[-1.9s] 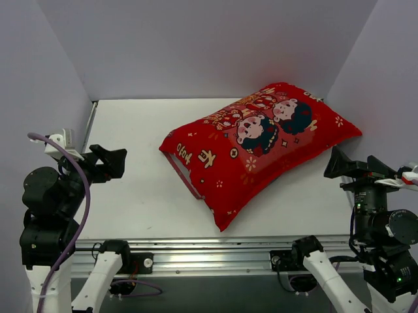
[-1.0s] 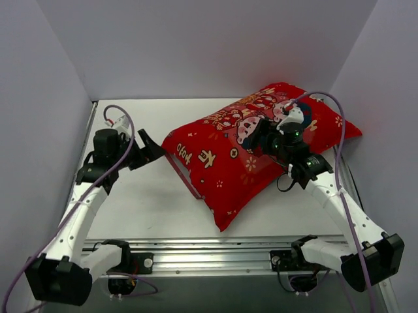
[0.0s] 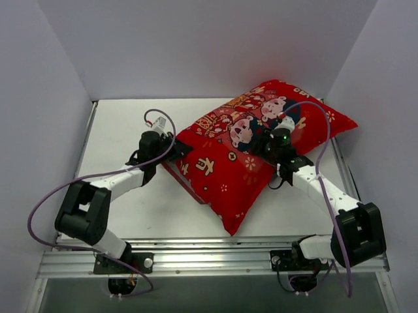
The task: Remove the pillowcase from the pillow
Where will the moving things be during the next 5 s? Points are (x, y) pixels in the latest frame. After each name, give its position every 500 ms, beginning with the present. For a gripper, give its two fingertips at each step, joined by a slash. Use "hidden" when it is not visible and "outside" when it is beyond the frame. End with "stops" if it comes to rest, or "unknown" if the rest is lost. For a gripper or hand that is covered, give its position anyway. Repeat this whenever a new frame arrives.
red patterned pillowcase: (250, 144) (224, 151) (219, 147) (215, 149) (208, 150) (178, 155) (169, 152) stops
white pillow: (248, 145) (224, 150) (219, 146) (215, 147) (208, 149) (178, 154) (169, 151) stops
robot's left gripper: (193, 148)/(193, 148) (192, 177)/(192, 177) (208, 183)/(211, 183) (167, 150)/(188, 147) (190, 157)/(197, 155) (179, 172)/(179, 172) (183, 157)/(184, 157) (182, 156)/(199, 158) (183, 169)/(203, 177) (186, 172)/(206, 181) (196, 180)/(216, 192)
robot's right gripper: (251, 144)/(257, 147) (239, 136)/(243, 137) (226, 125)/(234, 125) (239, 126)/(259, 126) (222, 149)/(239, 147) (192, 143)/(207, 137) (221, 128)/(242, 128) (245, 168)/(262, 171) (230, 182)/(244, 186) (225, 184)/(234, 186) (228, 178)/(233, 179)

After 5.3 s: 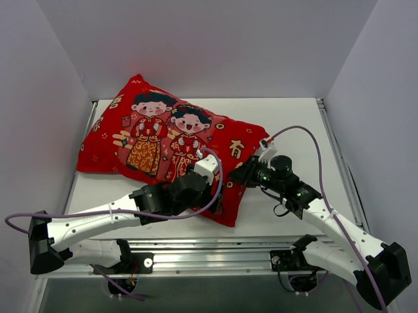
red patterned pillowcase: (170, 149) (170, 149) (170, 149) (170, 149) (170, 149) (170, 149) (170, 149) (170, 149) (173, 148) (178, 145) (176, 139)
white pillow: (170, 149) (170, 149) (170, 149) (170, 149) (170, 149) (170, 149) (170, 149) (170, 149) (174, 149) (181, 147) (181, 142)
robot's left gripper: (205, 185)/(223, 196) (219, 191)/(234, 198) (223, 191)/(233, 196) (222, 193)/(222, 194) (217, 197)/(217, 197) (222, 195)/(222, 195) (223, 196)/(223, 196) (223, 197)/(223, 197) (212, 197)/(212, 197) (212, 202)/(212, 202) (201, 184)/(202, 184)
robot's right gripper: (228, 175)/(229, 175) (221, 175)/(221, 175) (217, 177)/(217, 177) (219, 176)/(224, 176) (238, 179)/(251, 181) (225, 195)/(239, 198) (218, 194)/(230, 196) (218, 193)/(219, 193) (227, 182)/(227, 182) (238, 179)/(238, 179) (234, 163)/(235, 163)

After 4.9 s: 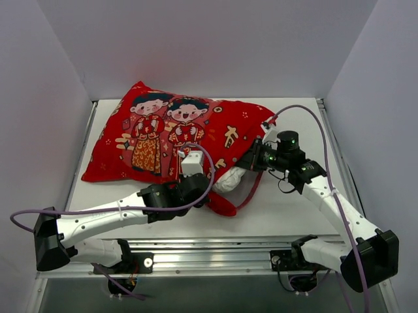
red patterned pillowcase: (175, 140) (184, 138) (193, 142) (209, 144) (227, 146) (224, 145) (223, 147) (222, 147) (219, 148) stops
white pillow: (179, 142) (192, 146) (199, 154) (210, 155) (221, 155) (217, 152) (217, 153) (217, 153) (215, 153) (212, 153) (211, 153)
robot's left gripper: (206, 188)/(206, 188) (183, 173)/(184, 172) (182, 183)/(193, 178) (182, 176)/(196, 173) (169, 165)/(183, 161) (158, 150)/(176, 142) (139, 158)/(158, 148) (155, 195)/(172, 187) (158, 196)/(173, 187) (148, 169)/(168, 160) (148, 175)/(167, 167)
robot's right gripper: (234, 163)/(234, 163) (240, 175)/(240, 175) (245, 196)/(246, 196) (216, 221)/(216, 221) (191, 212)/(191, 211) (167, 207)/(175, 200) (174, 202)/(186, 188) (224, 167)/(243, 161) (218, 178)/(234, 173) (201, 182)/(217, 176) (192, 202)/(210, 189)

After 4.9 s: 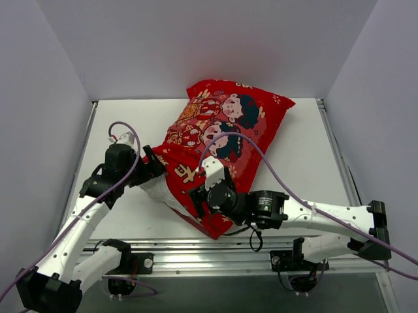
red patterned pillowcase: (216, 149) (217, 147) (226, 140) (225, 140) (220, 140) (216, 140) (216, 138) (215, 132) (219, 127) (222, 124) (219, 127)
white pillow: (211, 153) (211, 153) (215, 151) (214, 151) (210, 150) (206, 150) (205, 149) (202, 148) (202, 145) (205, 141) (201, 147)
robot's left gripper: (147, 175)/(166, 167) (151, 174)/(170, 166) (152, 169)/(171, 161) (156, 169)/(172, 162) (171, 209)/(185, 200) (186, 205)/(200, 196) (192, 197)/(194, 195) (180, 192)/(181, 192) (182, 189)/(182, 189) (191, 172)/(192, 172) (187, 180)/(188, 180)
robot's right gripper: (194, 199)/(212, 187) (200, 203)/(209, 197) (224, 182)/(224, 182) (215, 182)/(215, 182) (206, 179)/(206, 179) (199, 179)/(199, 179) (196, 180)/(196, 180) (230, 164)/(230, 164) (223, 176)/(231, 174) (225, 185)/(227, 184) (239, 170)/(239, 170)

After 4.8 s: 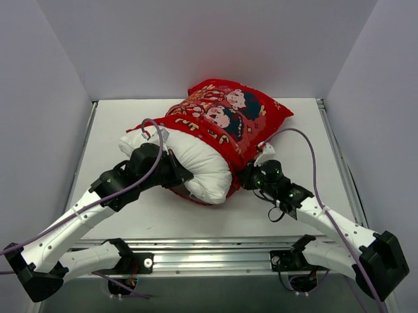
red patterned pillowcase: (223, 123) (212, 134) (200, 147) (202, 148) (211, 149) (220, 156) (229, 163) (236, 166) (249, 167) (244, 166) (249, 160)
white pillow: (205, 140) (193, 160) (187, 175) (188, 175) (196, 175) (201, 177) (206, 179) (207, 179) (204, 174) (203, 171) (203, 159)
robot's left gripper: (191, 174)/(191, 174) (171, 204)/(171, 204) (147, 216)/(167, 209) (144, 200)/(166, 194) (172, 189)/(173, 189) (173, 174)/(173, 174) (159, 179)/(159, 179) (158, 179)/(158, 179) (153, 169)/(153, 169) (155, 160)/(156, 160) (162, 137)/(163, 137)
robot's right gripper: (236, 176)/(236, 176) (238, 170)/(240, 170) (207, 166)/(220, 157) (196, 160)/(200, 157) (222, 163)/(222, 163) (269, 153)/(269, 153) (222, 137)/(237, 134) (187, 147)/(191, 144) (252, 122)/(252, 122) (223, 136)/(236, 135) (205, 187)/(220, 181)

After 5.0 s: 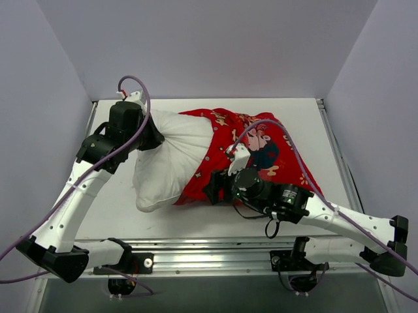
red patterned pillowcase: (250, 159) (252, 158) (247, 146) (239, 140) (232, 151) (234, 154) (241, 163) (247, 171) (245, 170) (231, 172) (232, 170)
white pillow: (203, 158) (204, 157) (204, 159) (199, 167) (192, 187) (193, 188) (199, 193) (204, 198) (200, 196) (189, 194) (187, 189)
robot's left gripper: (163, 137)/(163, 137) (165, 137)/(165, 137) (149, 136)/(149, 136) (137, 166)/(139, 165) (129, 157)/(149, 152) (152, 158)/(171, 154) (163, 175)/(179, 170) (179, 173)/(181, 172) (171, 160)/(171, 160) (161, 157)/(161, 157) (157, 149)/(157, 149)
robot's right gripper: (204, 189)/(219, 183) (200, 192)/(208, 189) (256, 168)/(256, 168) (252, 174)/(253, 175) (214, 157)/(232, 150) (187, 139)/(207, 128) (202, 141)/(202, 141) (216, 140)/(216, 140) (213, 135)/(219, 133) (178, 131)/(194, 121) (201, 133)/(201, 133)

